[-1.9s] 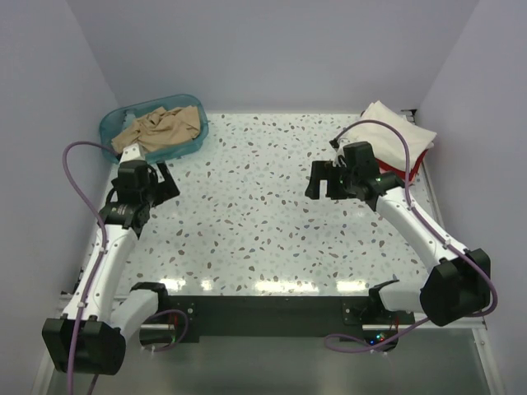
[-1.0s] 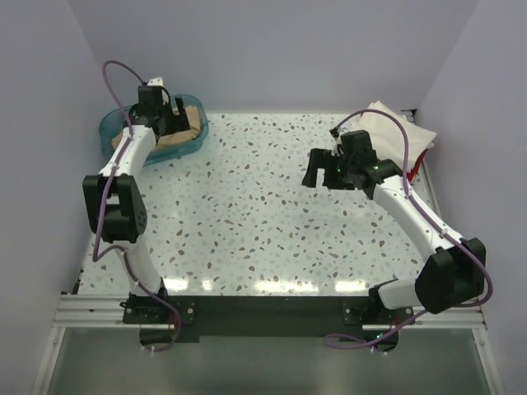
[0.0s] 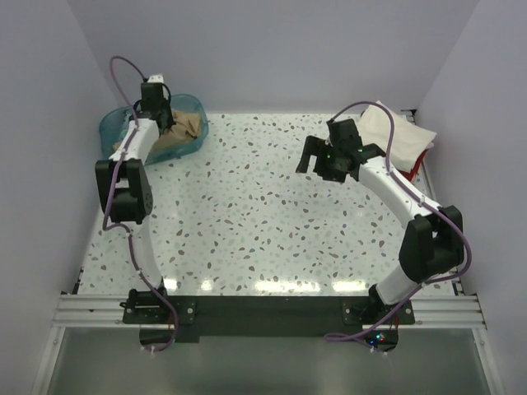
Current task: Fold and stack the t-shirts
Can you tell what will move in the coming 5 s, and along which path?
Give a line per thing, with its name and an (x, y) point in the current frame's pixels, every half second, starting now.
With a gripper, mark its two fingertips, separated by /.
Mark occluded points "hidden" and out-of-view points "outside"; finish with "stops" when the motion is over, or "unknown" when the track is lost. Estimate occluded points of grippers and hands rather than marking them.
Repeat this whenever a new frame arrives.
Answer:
tan t-shirt: (163, 132) (199, 177) (234, 223) (242, 233) (242, 233) (242, 233) (242, 233) (244, 233) (245, 158) (247, 161) (256, 178)
robot's left gripper: (166, 121)/(166, 121) (169, 75)/(169, 75) (173, 191)/(196, 181) (185, 217)/(206, 210) (219, 198)/(238, 199) (243, 205)/(261, 209) (239, 209)/(258, 213) (249, 211)/(249, 211) (219, 117)/(220, 117) (152, 194)/(174, 179) (166, 186)/(185, 178)
robot's right gripper: (297, 170)/(322, 177) (294, 172)/(318, 177) (304, 203)/(328, 207) (297, 222)/(320, 227) (292, 231)/(313, 235) (291, 230)/(306, 233) (293, 233)/(299, 234) (294, 228)/(294, 228) (323, 125)/(323, 125) (335, 182)/(335, 182) (329, 222)/(329, 222)

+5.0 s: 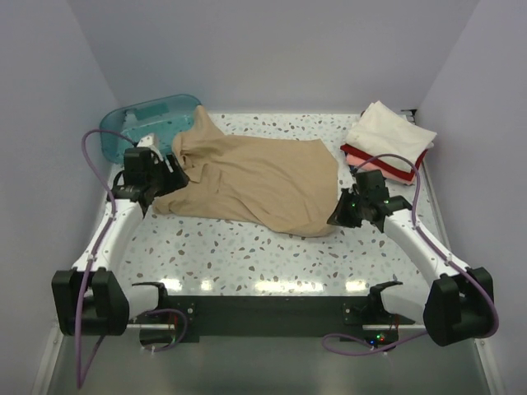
tan t-shirt: (257, 179) (257, 179) (257, 179) (257, 179) (257, 179) (251, 176) (235, 165) (242, 128) (244, 128) (239, 179) (236, 102)
robot's left gripper: (170, 185)/(188, 178) (192, 186)/(206, 183) (191, 183)/(200, 182) (192, 181)/(201, 180) (195, 179)/(199, 179) (195, 175)/(195, 175) (146, 137)/(146, 137) (108, 67)/(108, 67) outside (152, 41)/(152, 41) (120, 11)/(120, 11)
robot's right gripper: (329, 221)/(329, 221) (327, 217)/(327, 217) (326, 217)/(326, 217) (326, 217)/(326, 217) (326, 217)/(326, 217) (327, 217)/(327, 217) (341, 184)/(341, 184) (381, 115)/(381, 115) (439, 81)/(439, 81) (364, 111)/(364, 111) (383, 88)/(383, 88)

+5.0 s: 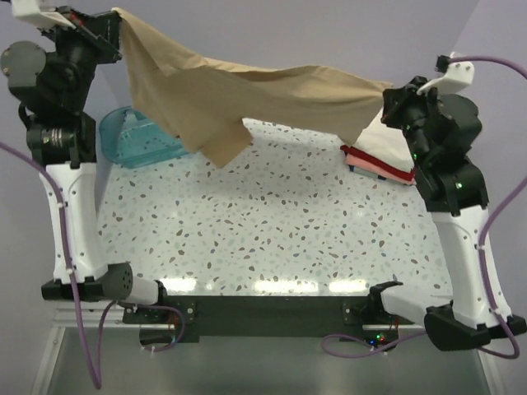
tan t-shirt: (236, 95) (250, 144) (256, 196) (266, 212) (271, 219) (271, 219) (271, 213) (274, 203) (278, 197) stops
robot's left gripper: (114, 9)/(114, 9) (39, 17)/(39, 17) (168, 70)/(168, 70) (212, 118)/(228, 114) (205, 167)/(223, 163) (202, 202)/(220, 198) (203, 197)/(221, 193) (212, 178)/(228, 174) (221, 168)/(236, 165) (190, 168)/(210, 163) (177, 219)/(194, 210)
robot's right gripper: (387, 88)/(387, 88) (460, 97)/(460, 97) (392, 152)/(392, 152) (363, 156)/(387, 163) (339, 183)/(361, 191) (330, 217)/(350, 228) (328, 213)/(348, 225) (331, 206)/(351, 218) (332, 194)/(352, 206) (320, 187)/(340, 196) (300, 196)/(321, 201)

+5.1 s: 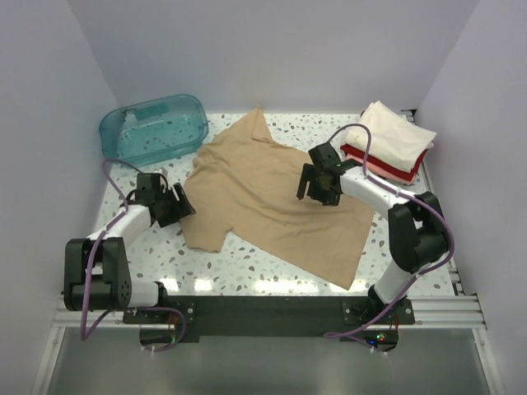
robot's left gripper: (179, 220)/(195, 211) (188, 221)/(188, 221) (173, 200)/(179, 197) (177, 226)/(188, 221) (182, 231)/(193, 225) (175, 222)/(189, 215) (195, 210)/(195, 210) (227, 203)/(237, 202) (205, 184)/(213, 182) (214, 196)/(219, 194) (216, 200)/(222, 198)
robot's right gripper: (300, 198)/(322, 203) (304, 209)/(325, 215) (304, 213)/(325, 219) (304, 213)/(325, 218) (304, 213)/(324, 218) (304, 215)/(324, 219) (306, 217)/(327, 222) (310, 219)/(331, 225) stops

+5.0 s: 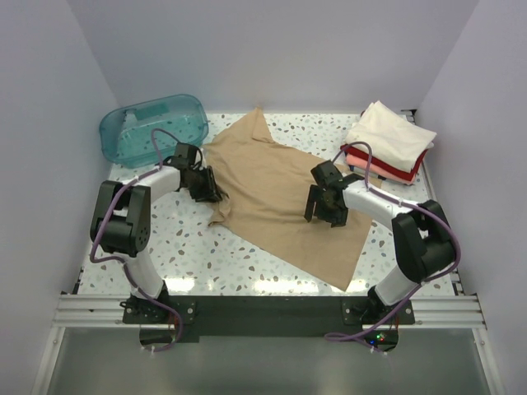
tan t-shirt: (286, 196) (286, 196) (285, 196) (284, 196) (281, 196) (280, 196) (280, 196) (278, 198) (275, 203) (273, 208) (273, 208)
robot's left gripper: (216, 201)/(222, 199) (219, 196)/(223, 194) (223, 194)/(223, 194) (208, 183)/(208, 183) (187, 188)/(187, 188) (180, 195)/(180, 195) (179, 196)/(179, 196) (178, 197)/(178, 197) (168, 207)/(168, 207) (163, 232)/(163, 232) (172, 224)/(172, 224)
robot's right gripper: (309, 220)/(330, 225) (308, 219)/(329, 224) (308, 218)/(329, 223) (312, 221)/(334, 226) (334, 250)/(354, 256) (342, 281)/(356, 285) (338, 282)/(351, 286) (342, 288)/(343, 288) (345, 296)/(345, 296) stops

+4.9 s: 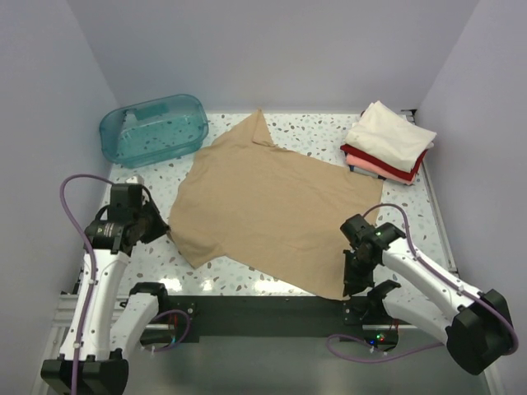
tan t-shirt: (273, 208) (273, 207) (273, 201) (278, 193) (281, 189) stops
robot's left gripper: (170, 228)/(170, 228) (181, 209)/(181, 209) (188, 182)/(188, 182) (191, 165)/(191, 165) (195, 154)/(195, 154) (204, 146)/(204, 146) (205, 131)/(216, 127) (189, 180)/(200, 177) (177, 206)/(188, 203) (179, 205)/(189, 202) (184, 203)/(184, 203)
robot's right gripper: (344, 295)/(345, 295) (340, 282)/(340, 282) (342, 262)/(342, 262) (358, 247)/(358, 247) (366, 244)/(366, 244) (366, 245)/(366, 245) (366, 213)/(381, 226) (356, 239)/(367, 249) (346, 246)/(358, 254) (346, 249)/(358, 257) (348, 250)/(361, 258)

